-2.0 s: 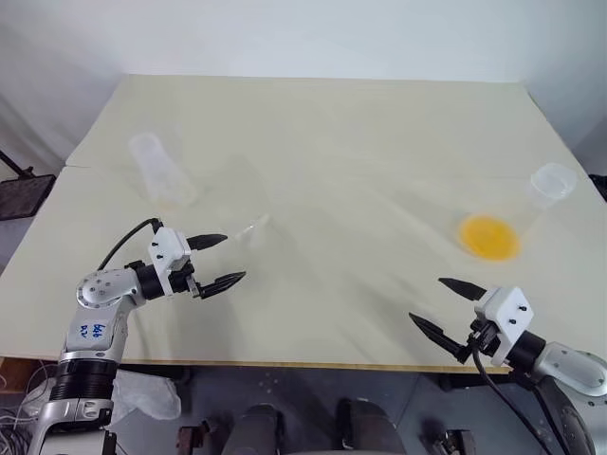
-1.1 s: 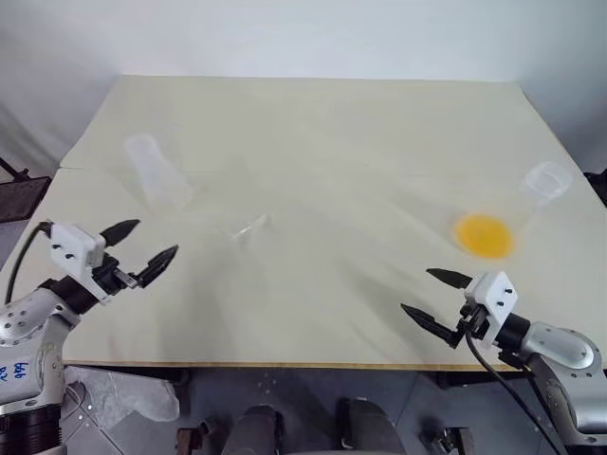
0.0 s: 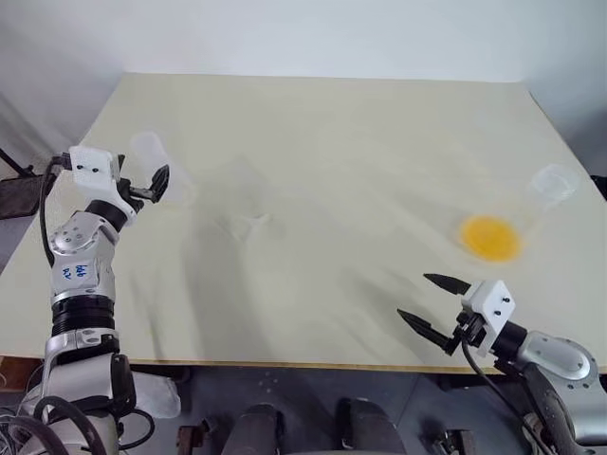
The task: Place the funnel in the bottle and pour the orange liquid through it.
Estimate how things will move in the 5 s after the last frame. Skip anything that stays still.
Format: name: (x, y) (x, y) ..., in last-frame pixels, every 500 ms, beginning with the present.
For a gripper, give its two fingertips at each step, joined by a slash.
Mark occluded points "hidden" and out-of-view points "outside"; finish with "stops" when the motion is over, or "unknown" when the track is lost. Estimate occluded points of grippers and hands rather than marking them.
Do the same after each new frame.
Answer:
frosted plastic flask: (163, 173) (163, 173) (176, 159) (220, 157) (319, 206) (381, 243) (390, 261) stops
left gripper: (124, 155)/(168, 165) (136, 144)/(176, 151) (149, 138)/(192, 142) (197, 137)/(238, 147) (316, 182)/(335, 207) (390, 217)/(397, 250) (404, 233)/(409, 269) (405, 225)/(415, 271) (361, 189)/(375, 228) (284, 134)/(310, 162) (231, 173)/(260, 198)
right gripper: (423, 275)/(396, 309) (422, 270)/(396, 303) (422, 266)/(396, 300) (427, 265)/(399, 297) (446, 270)/(413, 300) (462, 274)/(424, 304) (469, 277)/(428, 305) (476, 274)/(433, 301) (480, 272)/(438, 301) (478, 273)/(440, 305) (469, 265)/(435, 298)

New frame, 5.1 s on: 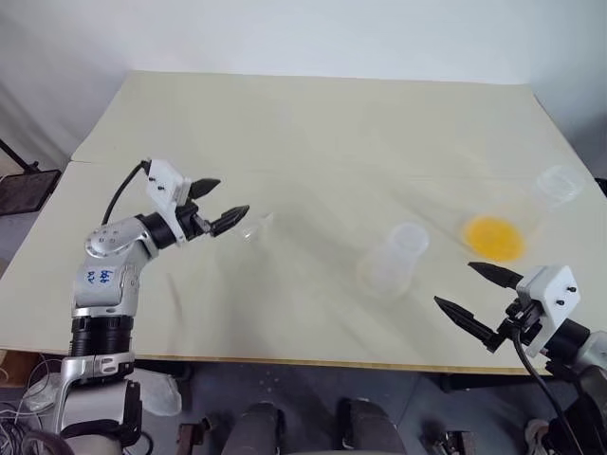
small clear funnel: (244, 228) (244, 228) (245, 227) (266, 213) (340, 180) (380, 188) (382, 206) (383, 214) (385, 218) (387, 222) (393, 242)
left gripper: (221, 181)/(249, 206) (226, 199)/(250, 228) (248, 201)/(265, 226) (272, 202)/(274, 208) (335, 167)/(338, 174) (375, 178)/(379, 188) (381, 195)/(383, 208) (387, 201)/(387, 215) (393, 202)/(391, 216) (399, 202)/(394, 218) (416, 195)/(390, 241)
right gripper: (468, 264)/(433, 297) (467, 268)/(433, 300) (474, 277)/(436, 307) (482, 278)/(441, 307) (487, 272)/(444, 301) (497, 273)/(452, 302) (498, 276)/(451, 304) (495, 276)/(447, 303) (492, 276)/(444, 302) (489, 277)/(440, 302) (485, 281)/(435, 304)

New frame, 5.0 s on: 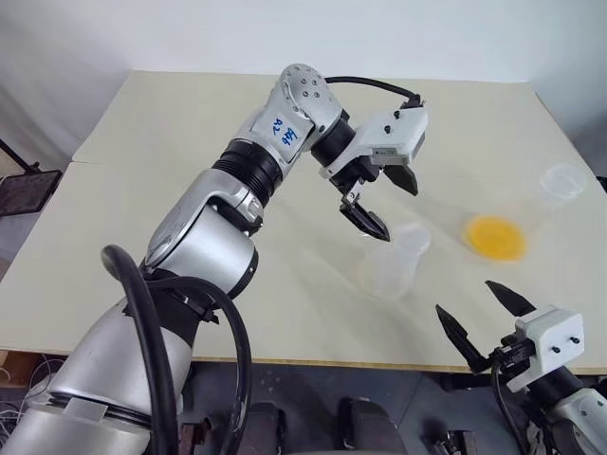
small clear funnel: (393, 242) (394, 240) (399, 233) (411, 230) (417, 230) stops
left gripper: (416, 195)/(390, 241) (425, 190)/(399, 236) (453, 175)/(428, 226) (465, 173)/(442, 224) (480, 142)/(466, 198) (404, 129)/(406, 176) (355, 193)/(353, 239) (344, 222)/(341, 270) (344, 223)/(347, 272) stops
right gripper: (485, 281)/(435, 304) (486, 281)/(436, 303) (481, 280)/(432, 302) (480, 280)/(432, 303) (481, 280)/(432, 302) (531, 275)/(473, 289) (588, 290)/(525, 294) (605, 283)/(551, 283) (605, 247)/(550, 245) (600, 215)/(544, 212) (585, 198)/(533, 194)

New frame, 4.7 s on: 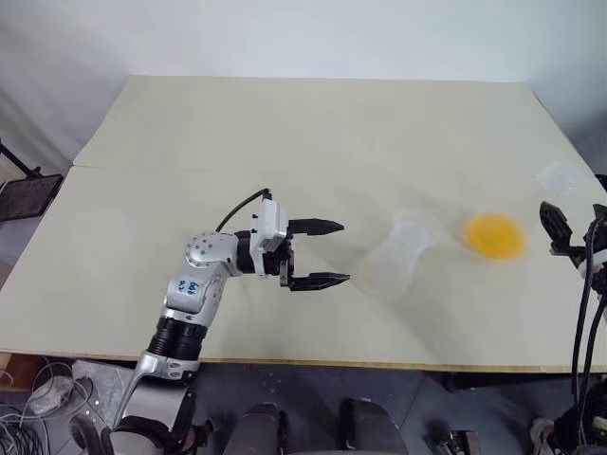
large clear bottle: (518, 214) (518, 214) (524, 210) (512, 220) (509, 212) (507, 204) (509, 194) (509, 185) (509, 181) (508, 177) (508, 175)
left gripper: (344, 227)/(351, 277) (343, 225)/(349, 274) (341, 224)/(348, 272) (340, 221)/(349, 267) (351, 222)/(356, 269) (357, 222)/(361, 269) (357, 221)/(360, 268) (352, 215)/(356, 263) (349, 213)/(353, 260) stops
right gripper: (596, 204)/(543, 201) (577, 194)/(526, 190) (571, 184)/(520, 181) (539, 183)/(493, 191) (511, 176)/(470, 202) (484, 170)/(454, 212) (466, 170)/(450, 218) (457, 169)/(447, 221) (454, 170)/(447, 224) stops

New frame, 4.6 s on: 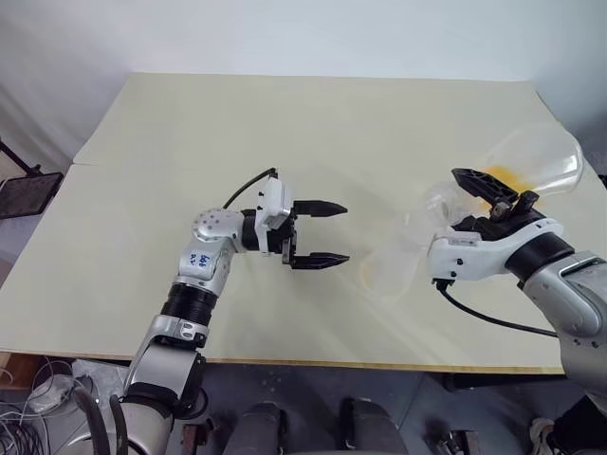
large clear bottle: (508, 176) (508, 175) (507, 174) (506, 173) (510, 169) (512, 166) (512, 165) (514, 163) (514, 163) (513, 161) (512, 159)

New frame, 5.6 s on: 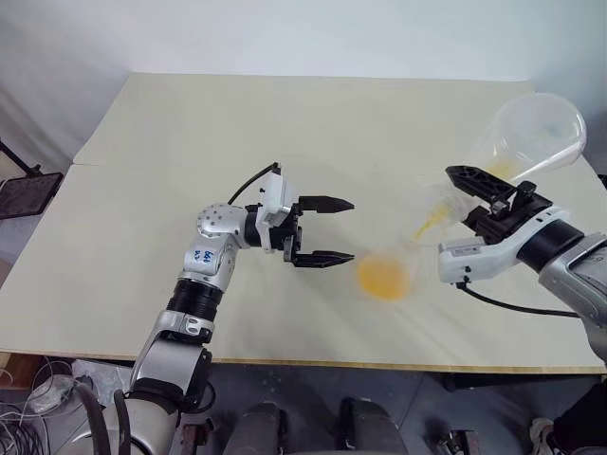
large clear bottle: (512, 156) (509, 155) (506, 157) (505, 157) (510, 167) (527, 194) (544, 221) (542, 229) stops
left gripper: (355, 207)/(356, 257) (357, 207)/(357, 257) (357, 207)/(357, 257) (356, 207)/(357, 257) (356, 207)/(356, 257) (355, 206)/(355, 256) (355, 204)/(353, 255) (353, 207)/(351, 257) (349, 206)/(351, 255) (331, 197)/(339, 239) (299, 210)/(305, 249)
right gripper: (445, 169)/(453, 221) (442, 169)/(452, 220) (438, 174)/(451, 225) (437, 175)/(451, 225) (462, 179)/(467, 220) (526, 187)/(508, 207) (590, 195)/(549, 195) (598, 197)/(549, 194) (605, 187)/(546, 190) (588, 172)/(525, 191) (529, 293)/(491, 325)

